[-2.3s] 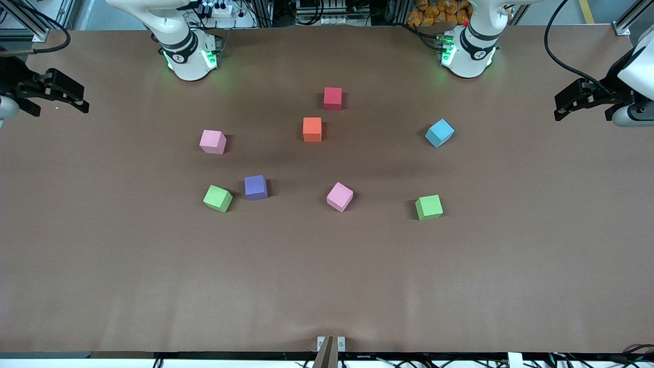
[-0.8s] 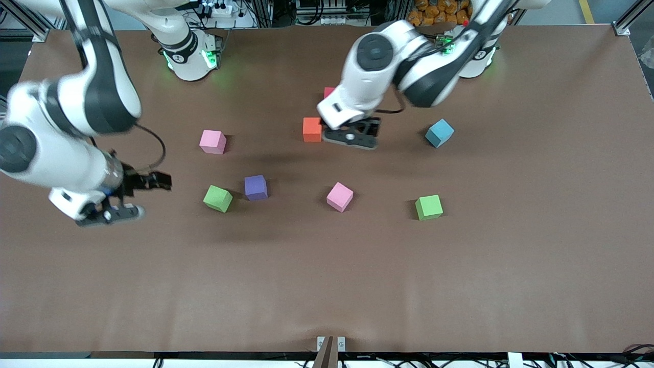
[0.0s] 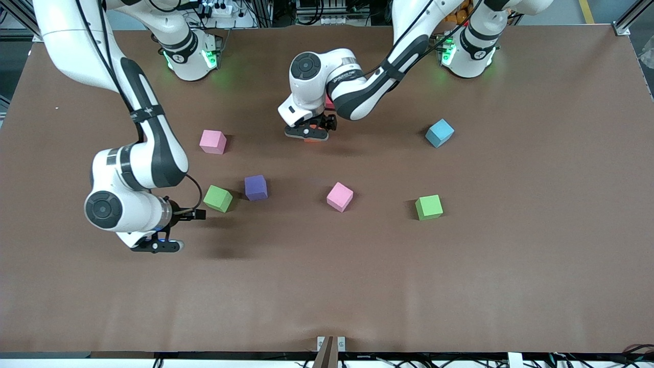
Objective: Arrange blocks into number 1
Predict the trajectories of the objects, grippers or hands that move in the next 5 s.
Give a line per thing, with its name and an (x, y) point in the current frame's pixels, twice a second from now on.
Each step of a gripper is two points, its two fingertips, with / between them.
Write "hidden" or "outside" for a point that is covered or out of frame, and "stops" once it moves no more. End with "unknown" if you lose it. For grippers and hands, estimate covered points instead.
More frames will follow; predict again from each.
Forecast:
orange block: (313, 129) (313, 129) (313, 129) (316, 129) (323, 129) (325, 123) stops
green block: (218, 198) (218, 198) (218, 198) (218, 198) (218, 198) (218, 198) (218, 198) (220, 198) (229, 195) (232, 191) (248, 189)
robot's left gripper: (299, 128)/(325, 131) (297, 132)/(322, 134) (303, 136)/(319, 136) (307, 137)/(322, 137) (315, 137)/(331, 136) (320, 129)/(336, 129) (323, 130)/(338, 131) (320, 126)/(336, 127) (321, 126)/(336, 127) (318, 124)/(342, 125) (326, 126)/(354, 124)
robot's right gripper: (172, 215)/(201, 215) (188, 209)/(214, 213) (192, 201)/(217, 207) (203, 197)/(228, 203) (204, 194)/(229, 200) (205, 192)/(229, 199) (207, 195)/(226, 201) (211, 197)/(226, 201) (220, 193)/(237, 196) (222, 190)/(239, 192) (232, 188)/(248, 189)

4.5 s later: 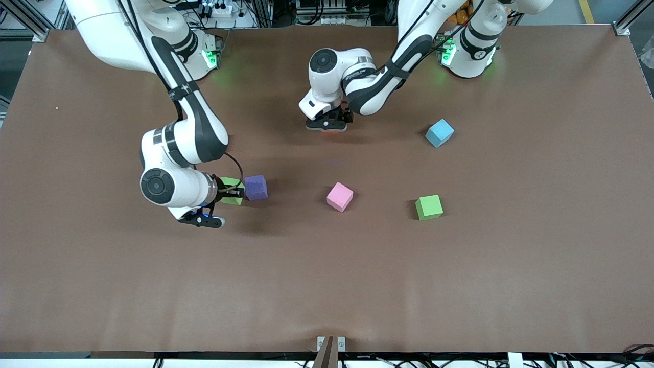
green block: (232, 191) (249, 188) (276, 181) (308, 170) (324, 160) (330, 149) (332, 143) (332, 140) (332, 136) stops
robot's left gripper: (318, 124)/(342, 125) (327, 127)/(355, 125) (381, 167)/(414, 164) (424, 196)/(456, 197) (425, 208)/(454, 209) (421, 209)/(450, 209) (419, 207)/(446, 207) stops
robot's right gripper: (223, 189)/(239, 192) (232, 188)/(249, 189) (267, 178)/(284, 177) (303, 166)/(319, 165) (313, 159)/(329, 159) (318, 147)/(334, 146) (319, 140)/(334, 140) (320, 137)/(336, 137) (322, 134)/(338, 134) (320, 132)/(345, 134) (284, 163)/(312, 167)

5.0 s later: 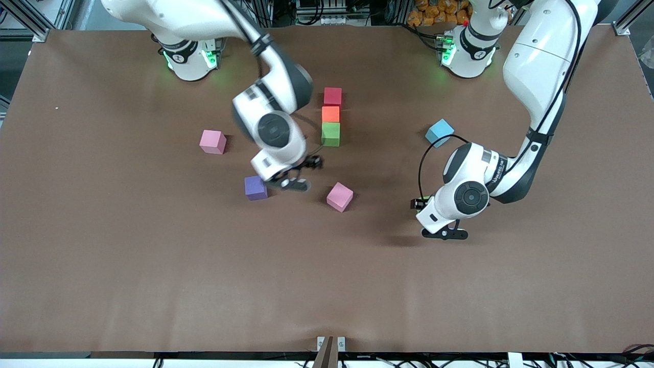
green block: (429, 208) (405, 198) (379, 186) (352, 169) (337, 159) (334, 156) (333, 153) stops
purple block: (255, 187) (255, 187) (255, 188) (256, 188) (256, 189) (255, 189) (256, 190) (259, 190) (270, 187) (282, 185) (309, 177)
robot's left gripper: (417, 207)/(443, 208) (415, 210)/(434, 212) (363, 183)/(381, 185) (337, 162)/(355, 164) (321, 154)/(338, 156) (323, 153)/(339, 154) (322, 152)/(339, 153) (321, 149)/(338, 150) (318, 149)/(343, 150) (350, 157)/(383, 154) (404, 172)/(438, 163)
robot's right gripper: (286, 162)/(314, 166) (237, 190)/(265, 188) (237, 192)/(263, 188) (239, 191)/(265, 186) (244, 192)/(264, 188) (246, 192)/(262, 189) (247, 193)/(263, 190) (247, 194)/(263, 190) (251, 192)/(267, 189) (272, 185)/(289, 183) (304, 174)/(320, 174)

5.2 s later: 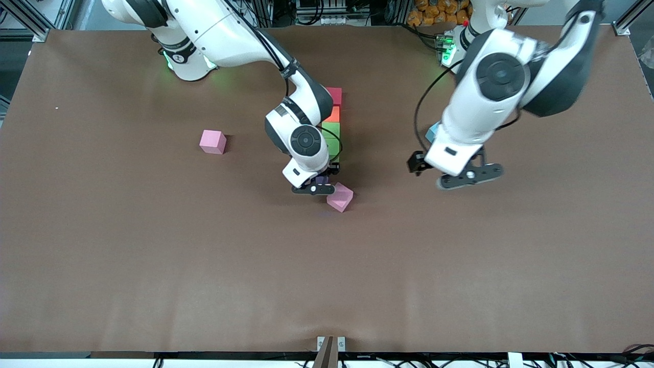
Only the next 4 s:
purple block: (318, 174) (326, 172) (330, 168) stops
robot's left gripper: (417, 173)/(451, 165) (481, 157)/(520, 150) (536, 146)/(577, 137) (557, 143)/(599, 136) (556, 140)/(598, 134) (553, 139)/(596, 133) (554, 137)/(597, 131) stops
robot's right gripper: (311, 173)/(327, 173) (318, 173)/(333, 173) (323, 169)/(339, 168) (318, 172)/(345, 172) (257, 201)/(287, 202) (152, 224)/(184, 221) (125, 201)/(159, 195) (70, 158)/(112, 152) (49, 140)/(93, 135)

